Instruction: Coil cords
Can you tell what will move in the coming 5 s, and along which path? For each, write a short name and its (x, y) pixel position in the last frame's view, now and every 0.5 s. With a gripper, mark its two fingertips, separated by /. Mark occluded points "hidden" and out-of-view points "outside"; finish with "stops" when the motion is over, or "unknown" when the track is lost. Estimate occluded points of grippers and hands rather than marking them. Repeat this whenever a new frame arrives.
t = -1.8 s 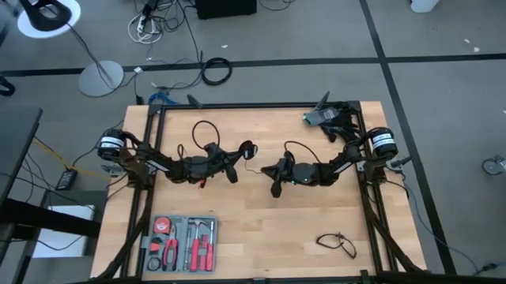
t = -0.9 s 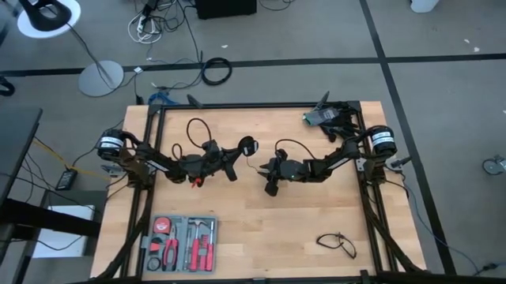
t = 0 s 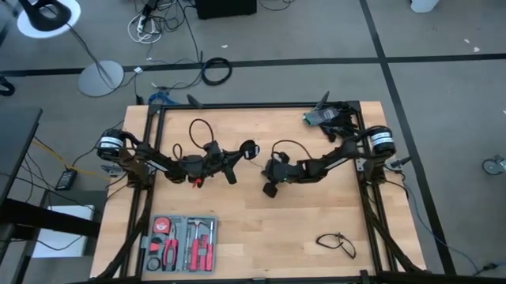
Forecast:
round black spool: (250, 150) (250, 154) (248, 153) (249, 154) (250, 154) (251, 155) (251, 161) (254, 164) stops
thin brown cord: (255, 164) (266, 148) (259, 148) (258, 154) (257, 160) (256, 166) (259, 174) (263, 175) (246, 179) stops
robot's left gripper: (244, 151)/(244, 151) (245, 155)/(245, 155) (244, 155)/(244, 155) (247, 153)/(247, 153) (248, 153)/(248, 153) (245, 156)/(245, 156) (247, 163)/(247, 163) (249, 166)/(249, 166) stops
robot's right gripper: (262, 173)/(263, 173) (271, 155)/(271, 155) (259, 153)/(259, 153) (243, 165)/(243, 165) (254, 171)/(254, 171) (259, 174)/(259, 173) (264, 179)/(264, 179) (269, 184)/(269, 183) (281, 188)/(282, 187) (275, 175)/(276, 174) (261, 190)/(263, 189)

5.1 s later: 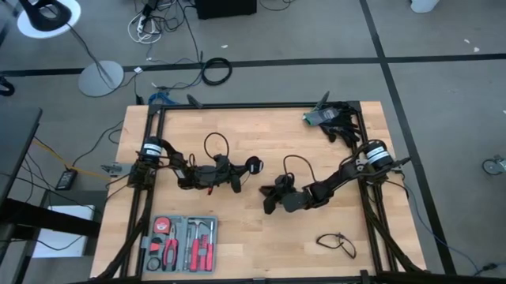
thin brown cord: (246, 179) (245, 177) (246, 172) (248, 170) (251, 170) (258, 167) (264, 165) (265, 168) (266, 168) (267, 170) (272, 174)
robot's left gripper: (249, 166)/(249, 166) (248, 164)/(248, 164) (247, 160)/(247, 160) (249, 158)/(249, 158) (249, 160)/(249, 160) (248, 167)/(248, 167) (249, 172)/(249, 172) (250, 174)/(250, 174) (250, 174)/(250, 174) (249, 173)/(250, 174) (248, 179)/(249, 181)
robot's right gripper: (260, 190)/(262, 188) (253, 182)/(257, 179) (245, 176)/(249, 172) (244, 173)/(246, 171) (251, 175)/(251, 175) (269, 165)/(269, 165) (269, 162)/(269, 162) (269, 167)/(269, 167) (269, 169)/(269, 169) (269, 170)/(269, 170) (275, 174)/(275, 174)

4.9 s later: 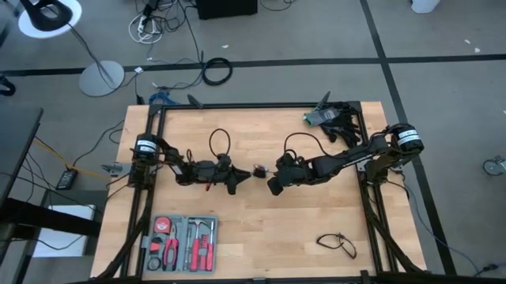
thin brown cord: (271, 173) (275, 177) (276, 180) stops
robot's left gripper: (248, 178)/(249, 180) (246, 177)/(246, 179) (246, 176)/(246, 178) (247, 174)/(247, 176) (247, 166)/(247, 169) (244, 148)/(245, 152) (244, 167)/(244, 171) (233, 176)/(234, 179) (235, 177)/(235, 180) (246, 168)/(247, 172) (268, 163)/(269, 167)
robot's right gripper: (275, 173)/(275, 173) (276, 176)/(276, 176) (276, 179)/(278, 177) (288, 179)/(291, 176) (302, 182)/(305, 179) (299, 183)/(301, 181) (283, 195)/(284, 194) (287, 196)/(288, 195) (286, 198)/(286, 197) (283, 190)/(283, 190) (283, 192)/(283, 191)

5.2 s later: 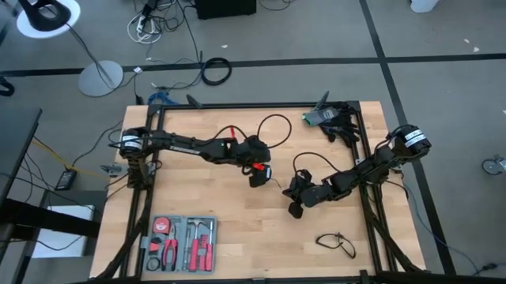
robot's left gripper: (269, 161)/(270, 165) (260, 150)/(263, 162) (260, 151)/(265, 165) (260, 155)/(264, 169) (260, 159)/(264, 172) (261, 158)/(264, 172) (265, 157)/(269, 171) (264, 158)/(269, 171) stops
robot's right gripper: (283, 193)/(283, 192) (283, 193)/(283, 192) (283, 193)/(283, 192) (283, 193)/(283, 193) (283, 193)/(283, 192) (279, 186)/(279, 185) (278, 185)/(278, 185) (278, 188)/(279, 188) (279, 192)/(280, 191) (278, 182)/(279, 182) (277, 180)/(277, 180)

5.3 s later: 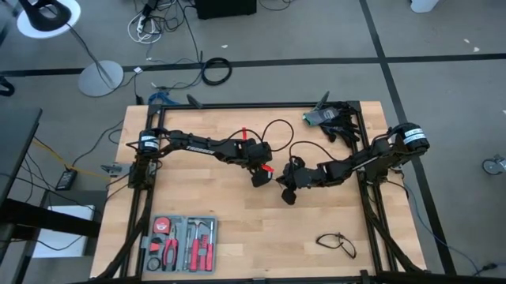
round black spool: (264, 173) (263, 172) (262, 171) (262, 171) (261, 171) (258, 171) (256, 170) (255, 169) stops
thin brown cord: (277, 181) (277, 181) (277, 179) (276, 178) (278, 179) (292, 178) (296, 174) (299, 175) (303, 179) (307, 177) (305, 185)
robot's left gripper: (261, 158)/(266, 171) (261, 158)/(266, 171) (259, 157)/(263, 171) (258, 156)/(263, 170) (258, 156)/(262, 170) (253, 154)/(258, 167) (251, 153)/(256, 167) (252, 153)/(257, 167) (252, 153)/(257, 167) (248, 151)/(253, 164) (248, 151)/(253, 164)
robot's right gripper: (277, 180)/(277, 179) (270, 185)/(272, 180) (275, 181)/(276, 180) (273, 177)/(274, 175) (275, 179)/(275, 179) (307, 185)/(307, 185) (322, 172)/(323, 170) (272, 179)/(275, 170) (266, 184)/(267, 183) (324, 188)/(324, 188) (313, 179)/(315, 174)

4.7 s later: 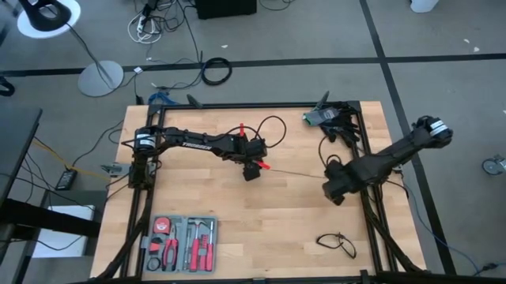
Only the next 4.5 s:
thin brown cord: (308, 176) (303, 187) (300, 192) (300, 192) (302, 192) (309, 189) (314, 185) (315, 185) (316, 185) (318, 189)
robot's left gripper: (249, 151)/(254, 164) (249, 152)/(254, 165) (246, 151)/(252, 165) (247, 152)/(252, 165) (247, 152)/(253, 165) (241, 151)/(246, 165) stops
robot's right gripper: (342, 183)/(342, 183) (294, 175)/(298, 167) (260, 186)/(264, 178) (256, 187)/(258, 180) (264, 188)/(265, 185) (308, 183)/(308, 183) (308, 173)/(309, 171) (260, 175)/(261, 166) (260, 169)/(261, 166) (290, 181)/(290, 181)

